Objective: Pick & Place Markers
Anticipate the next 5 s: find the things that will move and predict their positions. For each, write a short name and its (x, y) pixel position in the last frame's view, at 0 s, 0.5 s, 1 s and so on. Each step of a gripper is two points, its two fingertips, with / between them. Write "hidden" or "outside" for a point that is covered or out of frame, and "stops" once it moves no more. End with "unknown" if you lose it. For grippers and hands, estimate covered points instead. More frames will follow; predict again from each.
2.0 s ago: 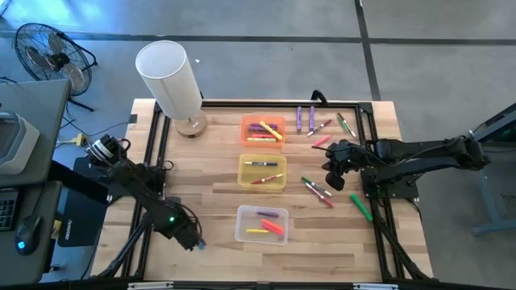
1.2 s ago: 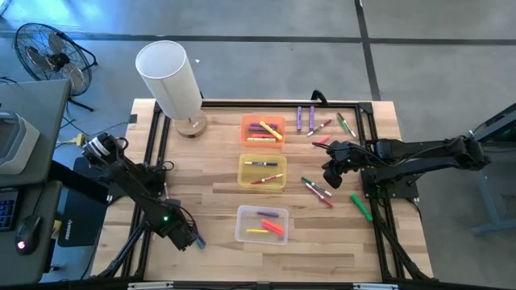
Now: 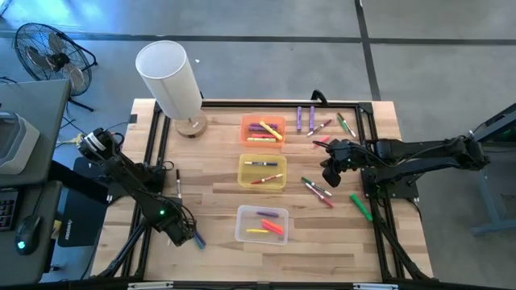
white marker with black cap: (179, 184) (185, 184) (193, 184) (201, 184) (208, 184) (216, 184) (223, 186) (229, 188) stops
white marker with dark cap: (174, 230) hidden hidden hidden hidden hidden (257, 167) stops
robot's left gripper: (172, 227)/(173, 227) (171, 220)/(172, 220) (209, 188)/(210, 189) (265, 149)/(266, 150) (264, 165)/(264, 167) (260, 170)/(259, 173) (260, 160)/(258, 168) (245, 126)/(245, 128) (227, 139)/(227, 139) (223, 147)/(223, 147) (224, 151)/(224, 151)
robot's right gripper: (320, 165)/(320, 165) (320, 165)/(320, 165) (319, 166)/(319, 166) (319, 167)/(319, 167) (320, 167)/(320, 167) (320, 163)/(320, 163) (320, 158)/(320, 157) (314, 133)/(314, 133) (308, 107)/(309, 106) (307, 115)/(314, 113) (308, 122)/(314, 121)

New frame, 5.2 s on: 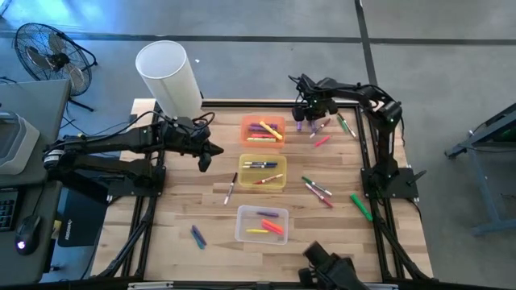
purple highlighter: (312, 118) (300, 114) (275, 110) (263, 123) (258, 129) (257, 132) stops
robot's right gripper: (309, 124)/(312, 124) (306, 111)/(308, 110) (269, 117)/(271, 115) (266, 129)/(267, 127) (266, 133)/(267, 128) (277, 128)/(277, 126) (321, 153)/(321, 153) (335, 196)/(335, 196) (329, 208)/(333, 205) (325, 203)/(328, 200) (323, 204)/(324, 203)

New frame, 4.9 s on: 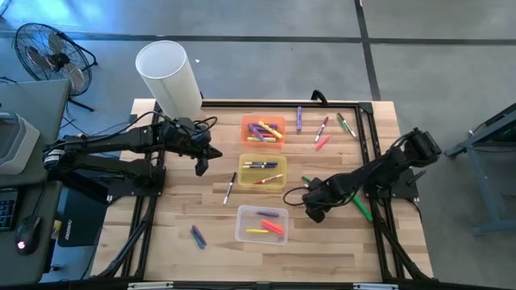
white marker with red cap: (318, 195) hidden hidden hidden hidden hidden hidden (267, 170) stops
robot's left gripper: (222, 154)/(222, 154) (222, 154)/(222, 154) (223, 153)/(223, 153) (223, 154)/(223, 154) (222, 147)/(223, 155) (218, 181)/(216, 190) (202, 225)/(197, 232) (192, 239)/(187, 247) (195, 237)/(190, 244) stops
robot's right gripper: (323, 205)/(325, 203) (322, 195)/(323, 194) (287, 162)/(288, 160) (272, 176)/(272, 174) (276, 171)/(278, 167) (314, 176)/(314, 176) (323, 186)/(323, 186) stops

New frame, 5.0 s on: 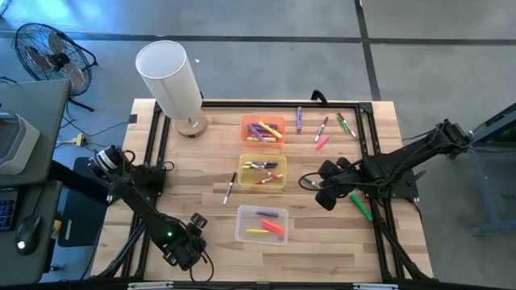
robot's left gripper: (197, 238)/(191, 245) (196, 240)/(194, 243) (191, 245)/(190, 246) (211, 239)/(211, 241) (252, 214)/(251, 216) (261, 221)/(260, 224) (261, 205)/(258, 216) (232, 183)/(232, 184) (204, 160)/(204, 160) (205, 147)/(205, 147) (204, 143)/(204, 143)
robot's right gripper: (320, 186)/(320, 186) (319, 186)/(319, 186) (319, 186)/(319, 186) (318, 188)/(318, 188) (322, 199)/(322, 199) (328, 201)/(328, 201) (328, 201)/(328, 201) (322, 192)/(322, 192) (317, 146)/(318, 146) (328, 116)/(328, 116) (329, 108)/(330, 108)

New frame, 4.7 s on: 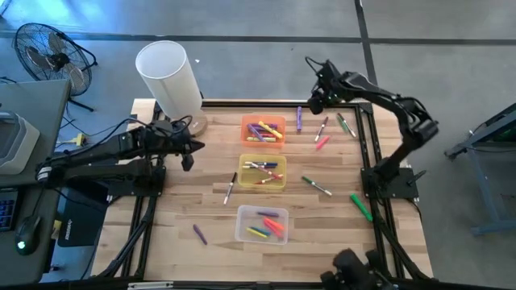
robot's right gripper: (325, 102)/(325, 102) (333, 109)/(338, 107) (341, 118)/(346, 117) (342, 118)/(345, 117) (340, 121)/(344, 120) (340, 125)/(344, 125) (338, 132)/(342, 131) (342, 112)/(342, 113) (333, 118)/(333, 118) (342, 132)/(342, 132) (352, 129)/(352, 129)

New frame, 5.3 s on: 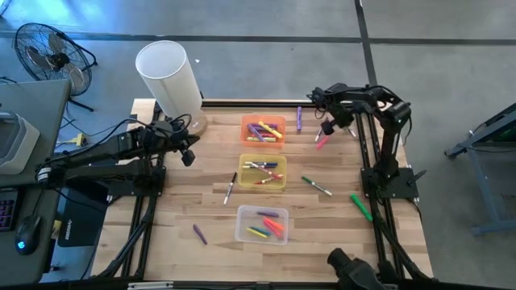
robot's right gripper: (351, 125)/(351, 125) (344, 133)/(344, 133) (341, 125)/(341, 125) (344, 130)/(349, 129) (345, 135)/(351, 132) (345, 142)/(348, 140) (346, 139)/(346, 139) (331, 156)/(331, 156) (342, 154)/(342, 154) (348, 149)/(354, 151) (350, 139)/(357, 140)

